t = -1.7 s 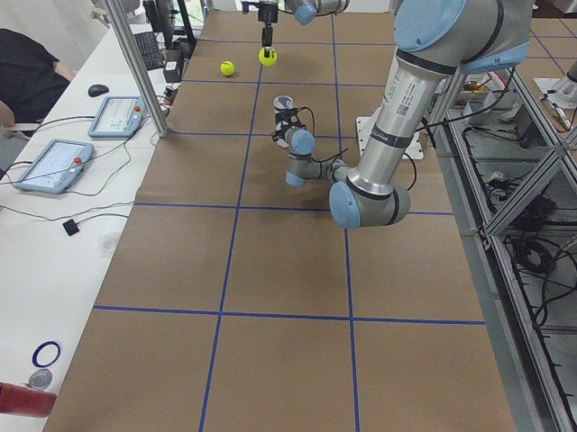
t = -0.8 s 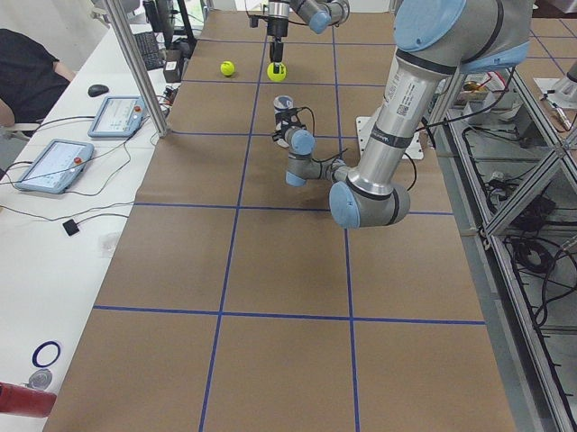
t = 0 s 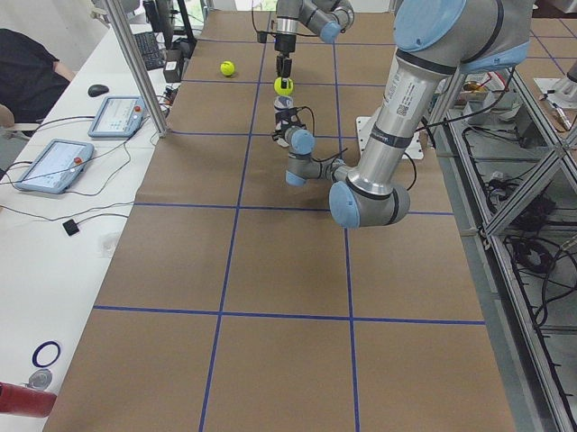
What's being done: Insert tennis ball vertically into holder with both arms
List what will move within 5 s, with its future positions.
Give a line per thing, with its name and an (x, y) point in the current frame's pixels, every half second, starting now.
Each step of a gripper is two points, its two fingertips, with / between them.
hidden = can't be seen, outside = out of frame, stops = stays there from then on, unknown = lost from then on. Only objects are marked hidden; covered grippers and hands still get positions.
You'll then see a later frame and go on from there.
yellow tennis ball: (284, 86) (283, 92) (283, 98) (282, 104) (283, 134) (283, 139) stops
robot's right gripper: (282, 90)/(279, 87) (281, 92)/(278, 89) (280, 92)/(277, 89) (278, 91)/(276, 88) (278, 90)/(275, 86) (278, 90)/(275, 86) (277, 88)/(275, 85) (259, 73)/(259, 69) (236, 58)/(238, 51) (224, 54)/(225, 45) (224, 63)/(224, 52)

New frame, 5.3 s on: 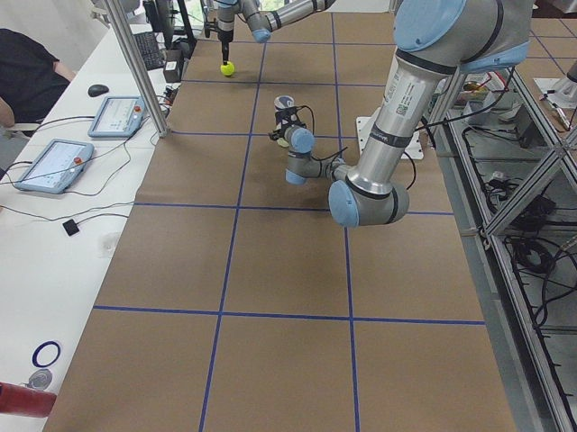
yellow tennis ball: (227, 68) (227, 68) (227, 68) (226, 68) (225, 68) (216, 57) (229, 58) (245, 69) (260, 84) (268, 87) (275, 90)
robot's right gripper: (226, 67)/(225, 56) (227, 70)/(227, 59) (229, 73)/(228, 62) (229, 74)/(228, 63) (227, 73)/(226, 65) (215, 61)/(215, 55) (226, 59)/(227, 53) (246, 72)/(247, 67) (259, 86)/(259, 82) (269, 93)/(268, 87) (277, 95)/(276, 89)

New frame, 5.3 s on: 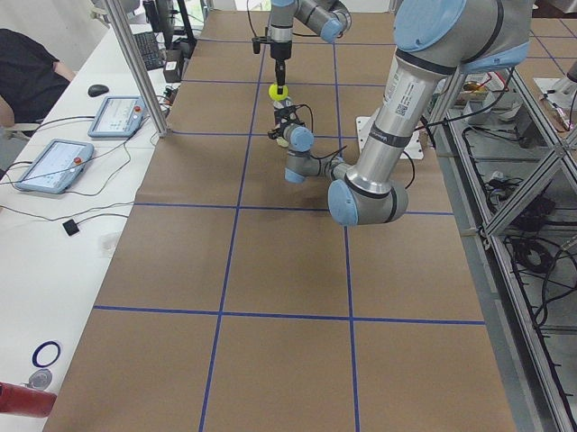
yellow tennis ball: (279, 92) (280, 93) (281, 103) (281, 114) (281, 125) (282, 127) (282, 127) (283, 127) (284, 127) hidden hidden
robot's left gripper: (273, 131)/(292, 125) (273, 131)/(292, 125) (273, 131)/(292, 125) (273, 131)/(291, 125) (271, 132)/(290, 125) (272, 133)/(291, 127) (273, 131)/(292, 124) (273, 130)/(292, 124) (275, 131)/(294, 125) (279, 138)/(299, 132) (273, 144)/(293, 137)
robot's right gripper: (279, 95)/(278, 89) (281, 98)/(280, 91) (282, 95)/(281, 86) (283, 93)/(281, 84) (285, 90)/(282, 82) (285, 90)/(282, 82) (285, 89)/(283, 80) (285, 88)/(283, 80) (284, 88)/(282, 80) (284, 84)/(282, 77) (282, 76)/(280, 68)

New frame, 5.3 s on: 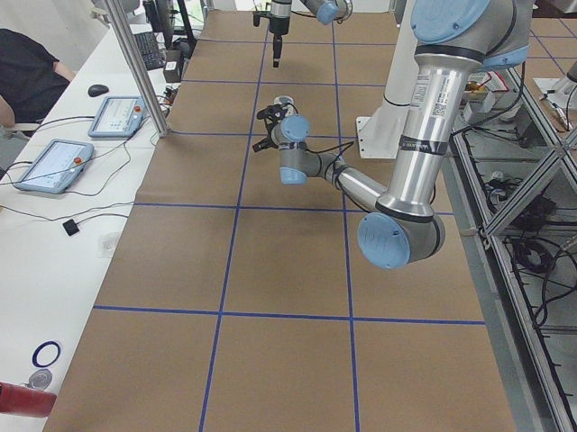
robot's left gripper: (261, 147)/(281, 139) (232, 170)/(250, 157) (216, 190)/(232, 176) (207, 221)/(221, 201) (210, 245)/(220, 221) (216, 259)/(222, 232) (228, 282)/(235, 253) (238, 305)/(245, 273) stops
robot's right gripper: (276, 70)/(276, 62) (264, 51)/(265, 43) (257, 35)/(258, 28) (258, 26)/(258, 19) (265, 21)/(263, 13) (272, 24)/(271, 16) (275, 16)/(276, 8) (279, 12)/(280, 5) stops

